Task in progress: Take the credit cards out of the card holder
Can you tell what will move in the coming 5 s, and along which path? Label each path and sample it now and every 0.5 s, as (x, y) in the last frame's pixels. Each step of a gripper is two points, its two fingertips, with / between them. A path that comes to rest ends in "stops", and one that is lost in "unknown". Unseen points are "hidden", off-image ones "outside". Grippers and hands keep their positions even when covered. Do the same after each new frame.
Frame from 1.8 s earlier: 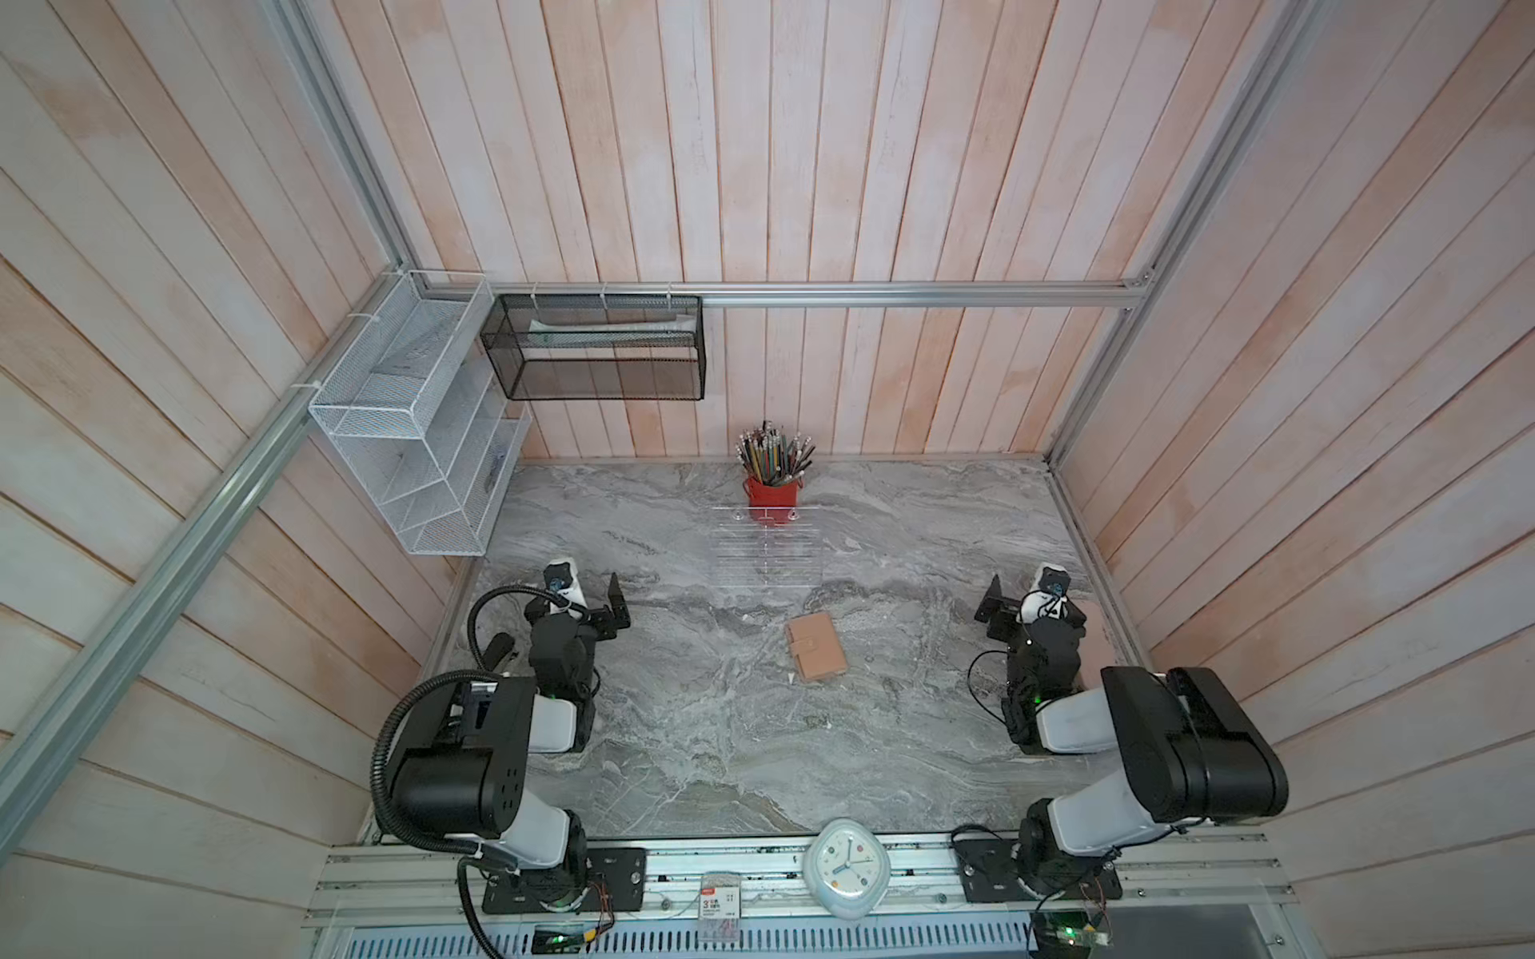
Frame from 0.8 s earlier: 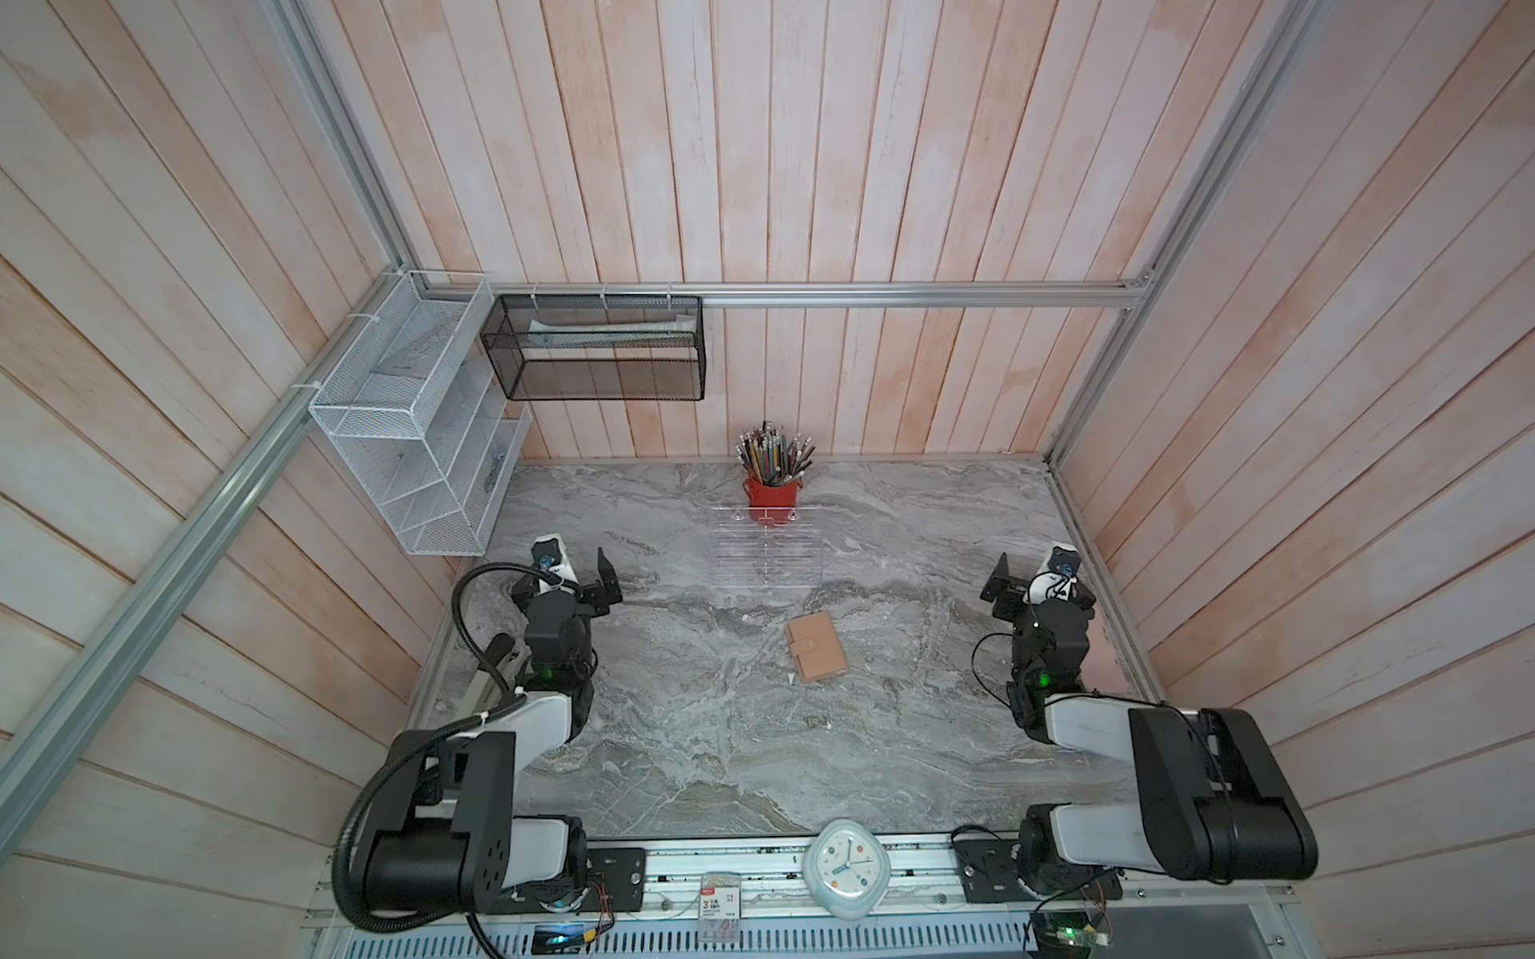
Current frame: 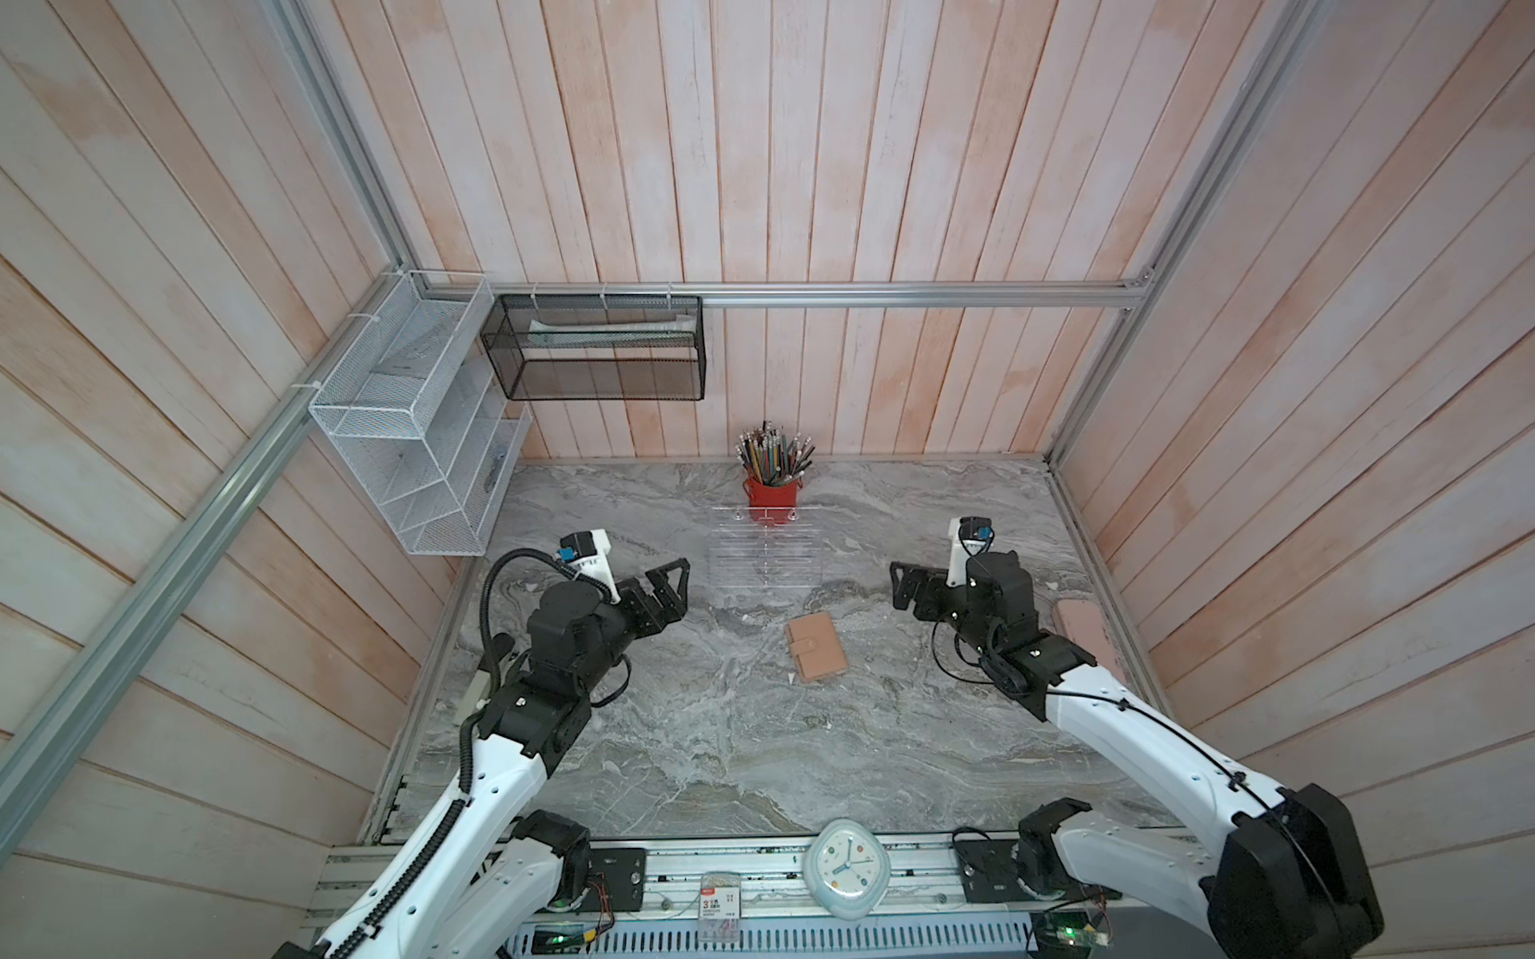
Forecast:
robot's left gripper: (638, 581)/(687, 564) (680, 626)/(714, 600) (702, 631)/(733, 605) (720, 628)/(753, 600) (746, 635)/(776, 603) (772, 632)/(799, 593) (775, 646)/(803, 605) (778, 643)/(806, 603) (778, 643)/(808, 604) (762, 621)/(803, 595) (760, 629)/(804, 611)
robot's right gripper: (893, 565)/(948, 571) (811, 620)/(860, 619) (816, 636)/(850, 640) (829, 641)/(850, 646) (822, 645)/(834, 650) (822, 645)/(831, 651) (816, 647)/(825, 653) (812, 645)/(820, 651) (812, 643)/(814, 645) (816, 637)/(819, 638) (814, 623)/(817, 624)

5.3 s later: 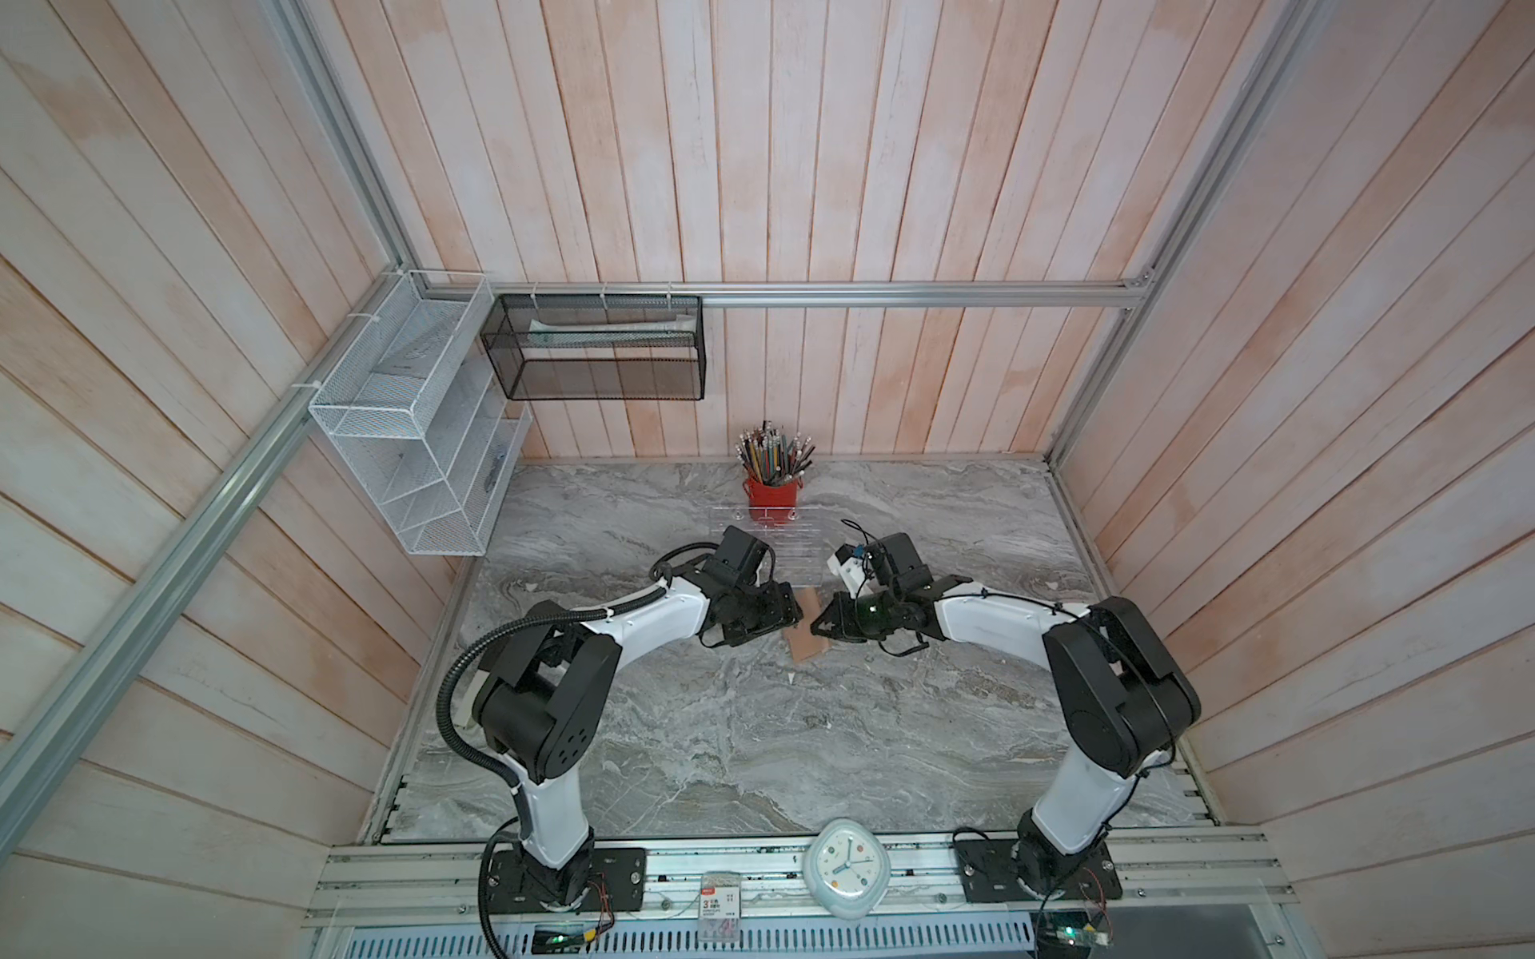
robot's left gripper: (763, 631)/(802, 615) (769, 623)/(802, 611) (769, 625)/(798, 614) (778, 622)/(794, 616) (785, 618)/(792, 615) (781, 617)/(782, 617) (775, 617)/(776, 617) (762, 617)/(763, 617) (752, 631)/(754, 631) (738, 635)/(744, 633) (711, 643)/(735, 632)
robot's right gripper: (812, 629)/(816, 629) (811, 620)/(815, 620) (807, 620)/(811, 619) (804, 621)/(807, 620) (802, 621)/(806, 621) (801, 619)/(805, 619) (805, 616)/(809, 616) (801, 620)/(805, 620) (800, 632)/(822, 635) (786, 630)/(831, 624) (767, 633)/(820, 624)

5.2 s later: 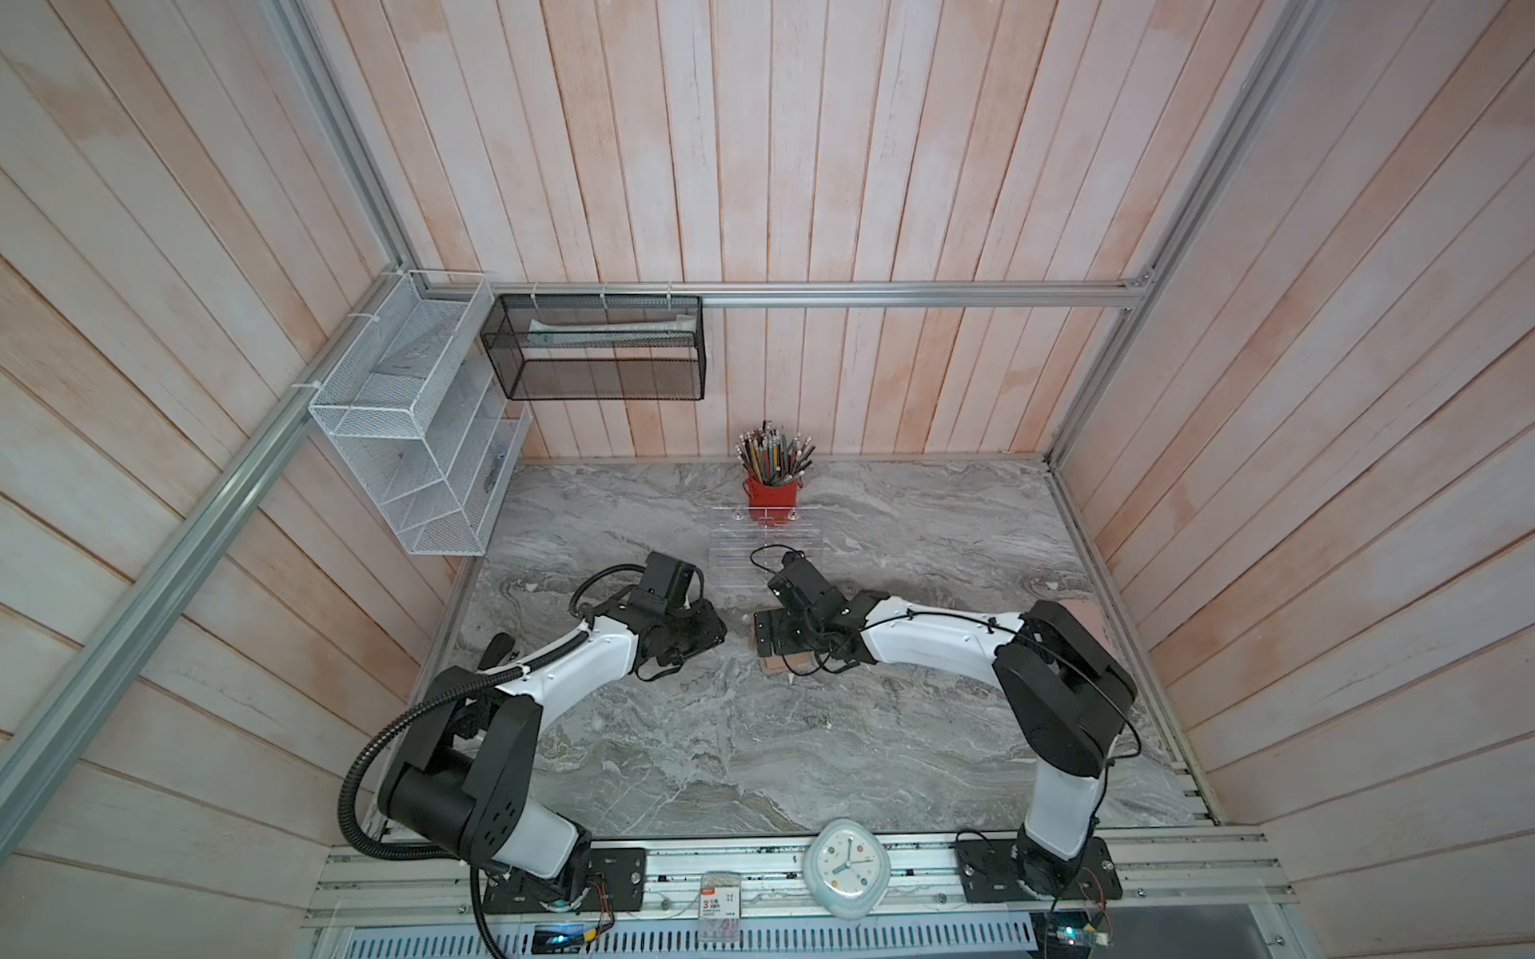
robot's left gripper: (703, 642)/(726, 630) (692, 642)/(738, 615) (688, 640)/(732, 611) (687, 641)/(731, 612) (690, 641)/(733, 610) (728, 631)/(763, 596) (768, 621)/(788, 577) (771, 628)/(790, 582) (769, 630)/(787, 585) (770, 626)/(789, 581) (784, 612)/(804, 568)

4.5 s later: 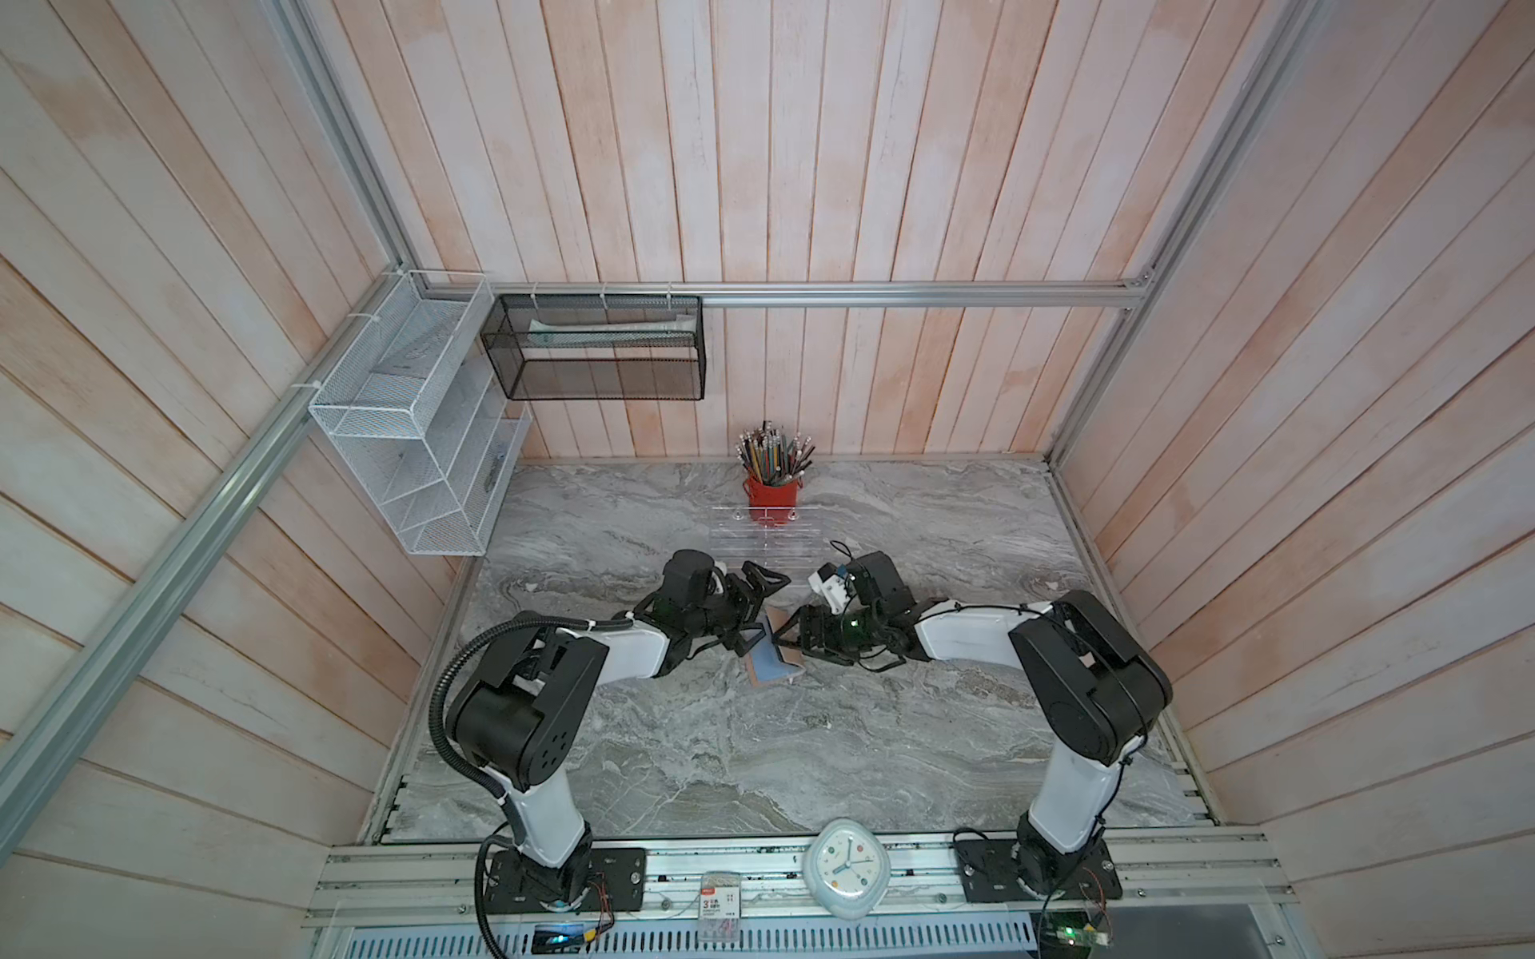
tan card holder: (772, 643) (779, 640) (786, 640) (796, 644) (808, 652) (815, 662) (815, 672) (821, 683) (807, 672) (788, 661) (786, 659)
robot's left gripper: (770, 626)/(789, 581) (784, 612)/(804, 568) (795, 619)/(815, 574) (806, 620)/(827, 575) (820, 632)/(843, 588) (827, 661)/(851, 616) (826, 673)/(850, 627) (820, 684)/(843, 637) (812, 676)/(833, 629) (767, 634)/(785, 586) (773, 659)/(795, 612)
robot's right gripper: (774, 639)/(802, 651) (784, 627)/(817, 639) (796, 631)/(829, 643) (819, 636)/(856, 650) (834, 653)/(871, 671) (842, 660)/(872, 681) (843, 674)/(866, 692) (841, 675)/(858, 689) (826, 652)/(831, 655) (802, 629)/(805, 629) (801, 625)/(822, 626)

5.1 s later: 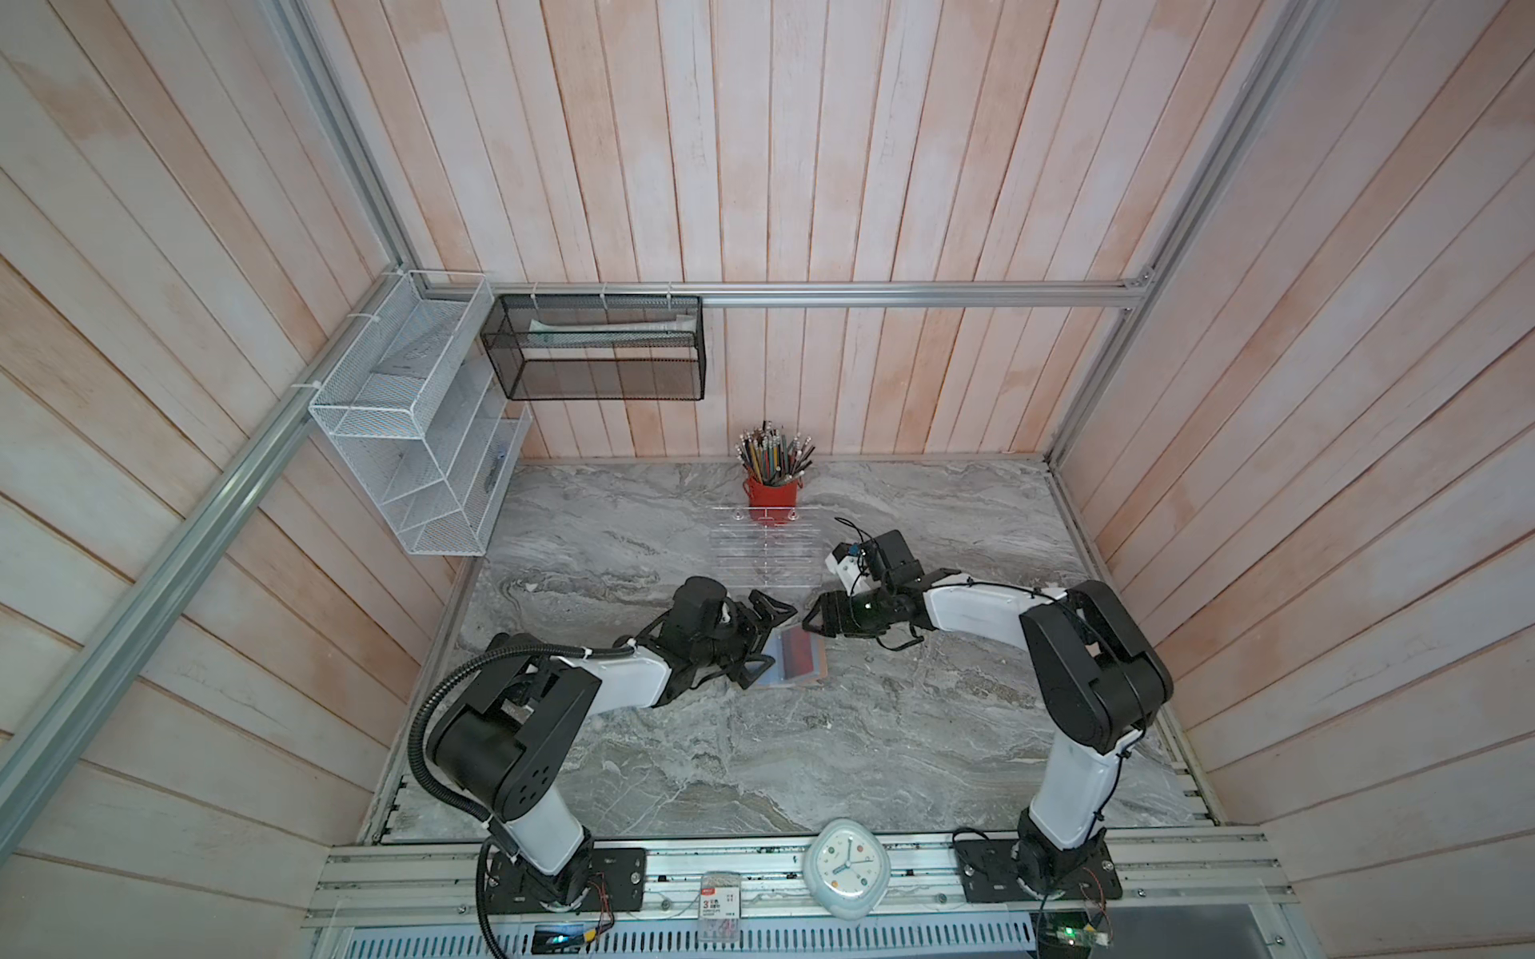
robot's right gripper: (804, 626)/(830, 627) (809, 640)/(844, 642) (811, 654)/(854, 660) (830, 647)/(859, 664) (813, 632)/(834, 649) (808, 634)/(828, 649) (803, 629)/(822, 643) (801, 643)/(823, 658) (797, 649)/(820, 661) (791, 645)/(812, 658) (774, 643)/(792, 655)

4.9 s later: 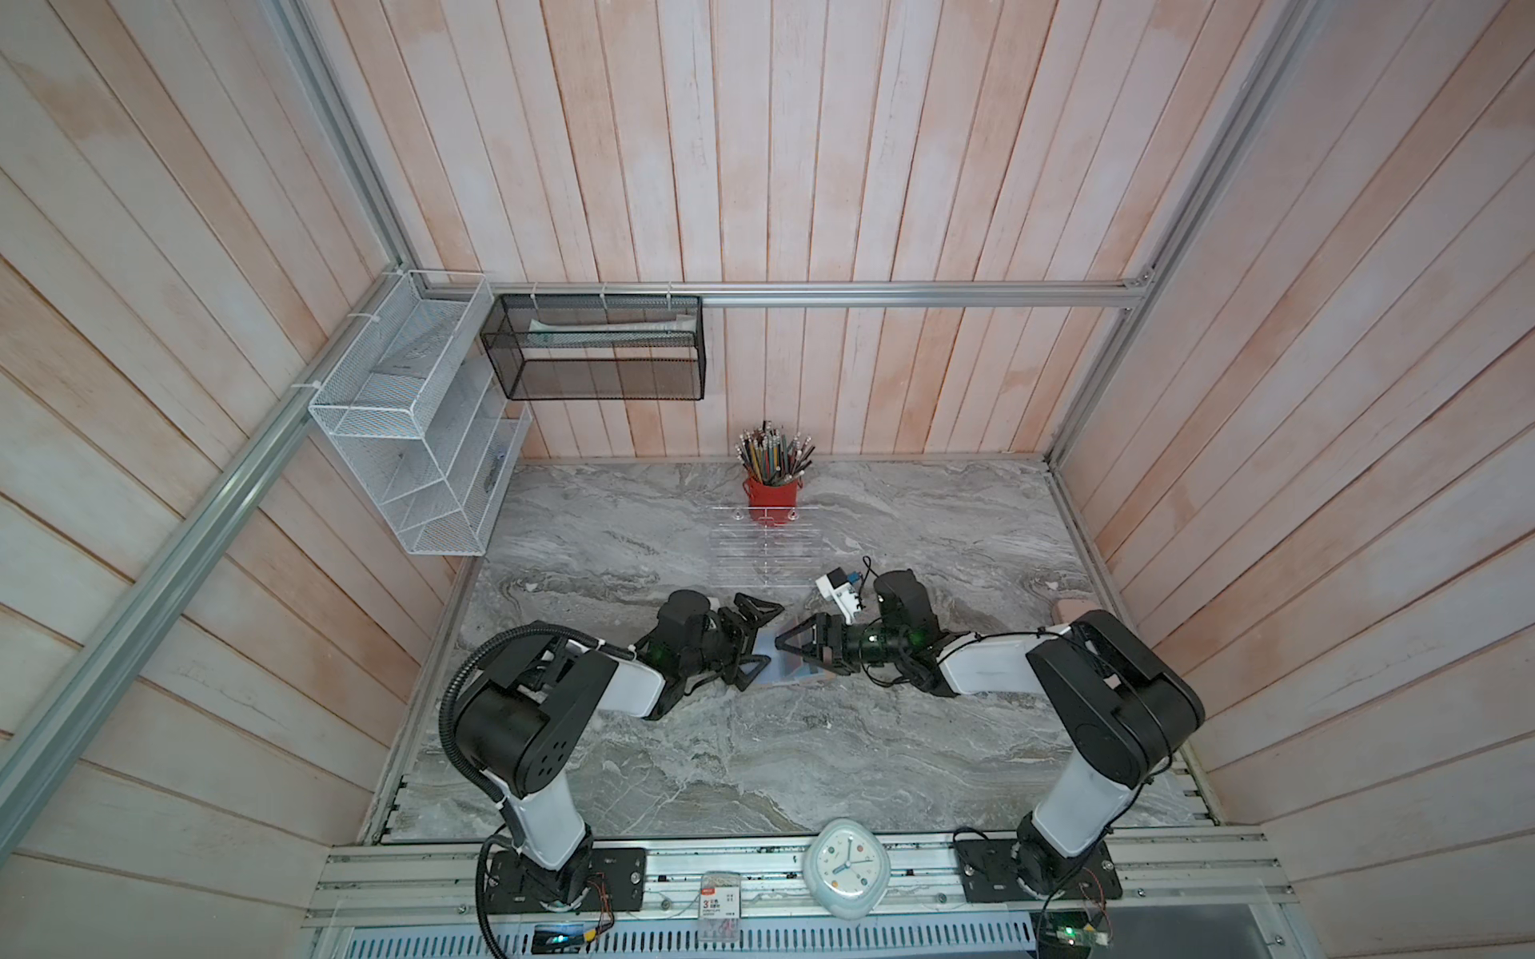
robot's left gripper: (768, 657)/(782, 608) (740, 650)/(751, 600) (739, 649)/(750, 599) (770, 630)/(783, 581) (765, 652)/(780, 603) (754, 654)/(769, 606) stops

